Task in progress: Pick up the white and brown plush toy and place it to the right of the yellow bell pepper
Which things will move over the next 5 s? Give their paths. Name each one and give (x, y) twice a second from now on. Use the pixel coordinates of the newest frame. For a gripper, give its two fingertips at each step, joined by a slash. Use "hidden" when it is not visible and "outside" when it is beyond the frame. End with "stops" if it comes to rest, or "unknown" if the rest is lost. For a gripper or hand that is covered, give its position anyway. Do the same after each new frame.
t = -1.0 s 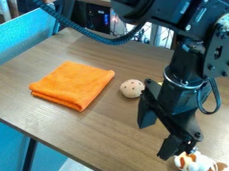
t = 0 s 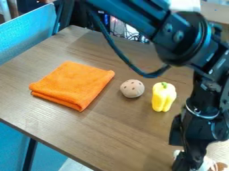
white and brown plush toy: (198, 164) (198, 164) (197, 164) (197, 144) (202, 128) (207, 112) (202, 111) (200, 113) stops
black robot gripper: (174, 144)/(177, 170) (178, 151)/(182, 170) (179, 154)/(185, 170) (175, 140)/(189, 160) (181, 127)/(198, 143) (189, 114)/(209, 126) (182, 115)/(204, 125) (173, 116)/(201, 126) (152, 102)/(185, 114) (97, 92)/(131, 105) (50, 79)/(80, 88)

